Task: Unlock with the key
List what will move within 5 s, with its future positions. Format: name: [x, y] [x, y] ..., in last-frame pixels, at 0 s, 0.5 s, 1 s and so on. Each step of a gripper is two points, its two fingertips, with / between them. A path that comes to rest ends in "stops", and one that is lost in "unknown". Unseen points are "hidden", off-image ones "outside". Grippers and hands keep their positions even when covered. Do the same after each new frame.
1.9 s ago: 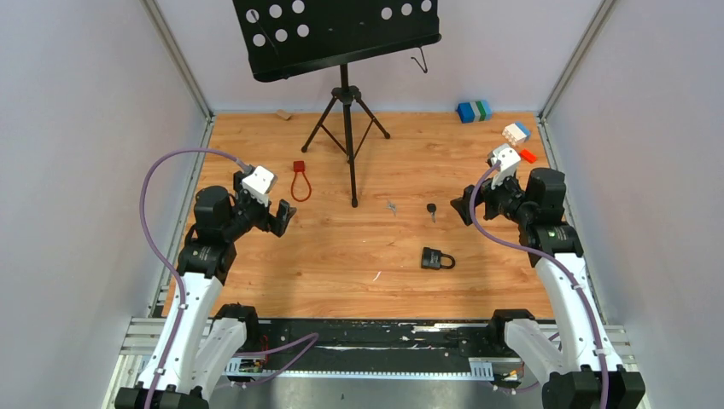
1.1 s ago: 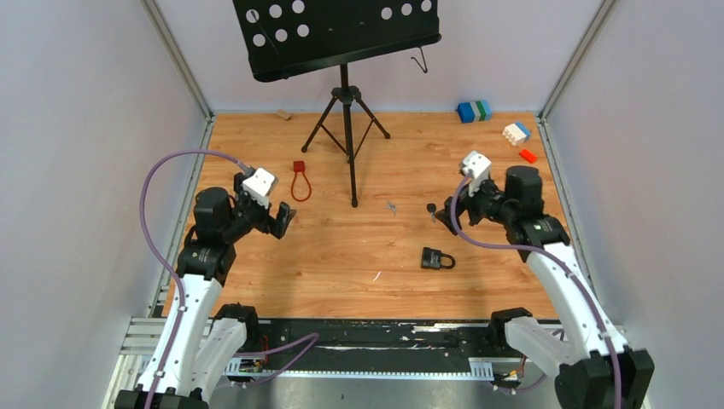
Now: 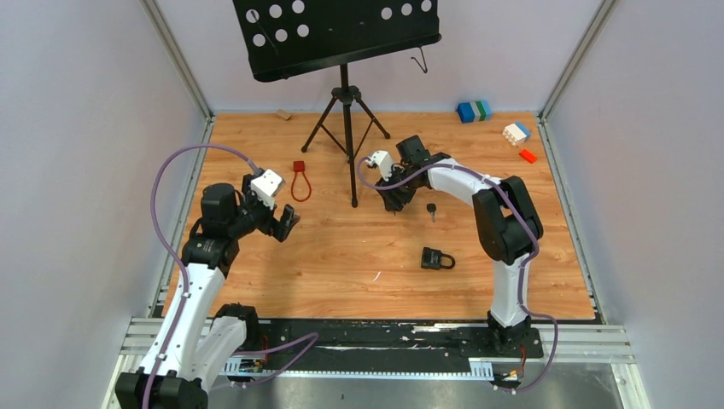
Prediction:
small silver keys: [391, 207] [391, 207] [393, 209] [389, 191] [386, 212] [382, 233] [380, 240] [380, 241] [380, 241] [378, 238] [376, 235]
robot's left gripper: [273, 197]/[298, 217] [274, 198]/[299, 217] [274, 198]/[299, 217] [306, 192]/[322, 214] [357, 186]/[361, 211] [367, 207]/[362, 229] [374, 218]/[368, 234] [374, 225]/[371, 232] stops
robot's right gripper: [389, 208]/[395, 198] [391, 208]/[394, 203] [391, 205]/[391, 204] [387, 184]/[387, 183] [383, 201]/[383, 200] [378, 229]/[377, 227] [376, 235]/[375, 233] stops

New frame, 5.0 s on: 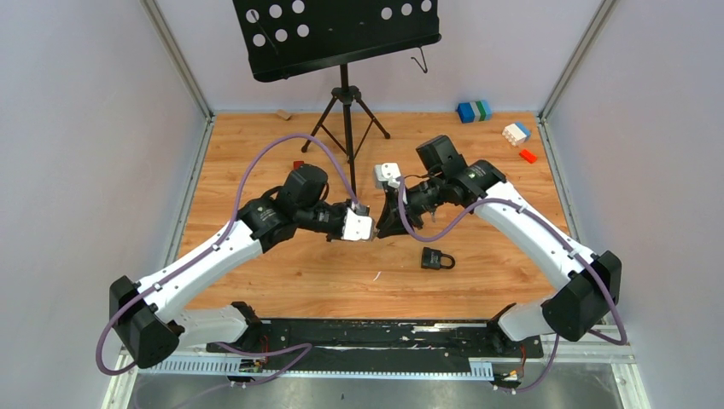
small silver keys: [376, 235] [376, 231] [377, 228] [377, 229] [379, 228] [380, 228] [398, 225] [405, 226] [407, 229] stops
robot's left gripper: [372, 230]/[372, 230] [373, 229]/[373, 229] [373, 231]/[373, 231] [373, 229]/[373, 229] [373, 228]/[373, 228] [372, 228]/[372, 230] [328, 188]/[339, 209] [289, 184]/[308, 193] [291, 168]/[310, 175] [289, 173]/[308, 177] [295, 175]/[308, 177]
robot's right gripper: [378, 236]/[376, 229] [380, 228]/[379, 216] [374, 221]/[373, 212] [373, 226]/[372, 217] [372, 224]/[372, 223] [372, 224]/[372, 222] [392, 218]/[392, 217] [400, 219]/[400, 217] [401, 223]/[401, 222] stops

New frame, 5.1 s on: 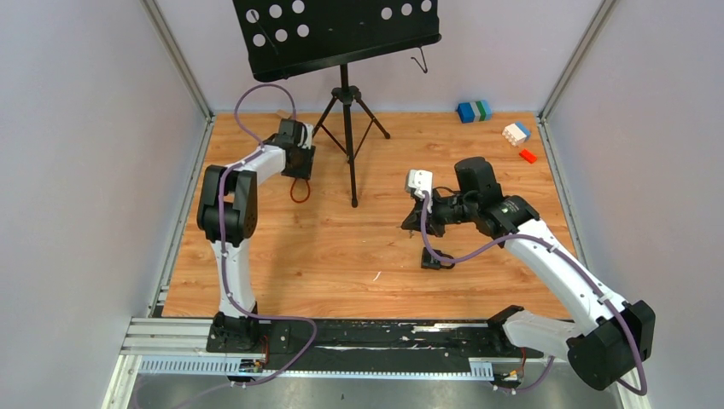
small silver keys: [409, 232] [411, 234] [414, 233] [416, 234] [422, 232] [423, 232] [423, 232] [423, 232] [423, 232] [411, 239] [387, 263]
red cable padlock: [300, 183] [292, 214] [296, 250] [318, 249] [320, 254] [320, 255] [320, 255] [320, 255] [318, 254] hidden [343, 253]
robot's left gripper: [297, 176]/[308, 178] [295, 205]/[301, 208] [303, 244]/[305, 249] [328, 245]/[328, 255] [333, 237]/[332, 260] [340, 237]/[340, 263] [342, 240]/[342, 259] [342, 240]/[341, 261] [341, 248]/[341, 258] [360, 240]/[358, 252] [360, 257]/[355, 268]
robot's right gripper: [402, 226]/[402, 225] [405, 228]/[405, 227] [407, 226]/[407, 225] [410, 227]/[410, 225] [416, 223]/[416, 221] [416, 224]/[416, 223] [416, 224]/[417, 222] [416, 224]/[416, 223] [416, 224]/[416, 223] [405, 231]/[405, 230] [383, 262]/[383, 260]

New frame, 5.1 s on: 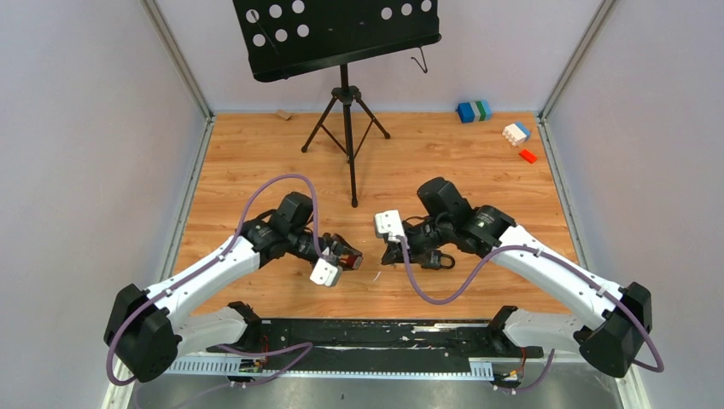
small silver keys: [385, 266] [374, 267] hidden [365, 270] [366, 269] stops
robot's right gripper: [382, 263]/[382, 261] [373, 268]/[373, 266] [370, 267]/[370, 266] [368, 271]/[368, 269] [369, 268]/[368, 266] stops

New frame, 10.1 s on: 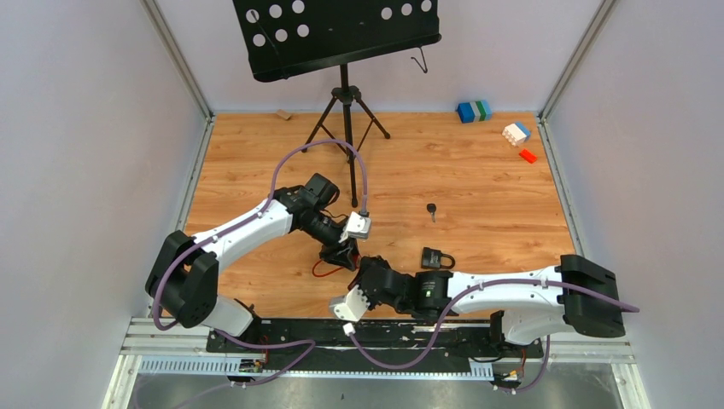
robot's left gripper: [359, 261]/[356, 270] [360, 259]/[358, 269] [362, 260]/[360, 269] [368, 253]/[366, 263] stops
robot's right gripper: [363, 261]/[362, 260] [362, 261]/[362, 260] [364, 262]/[363, 260] [368, 261]/[363, 245] [372, 259]/[367, 239] [373, 256]/[370, 242] [373, 256]/[371, 249] stops

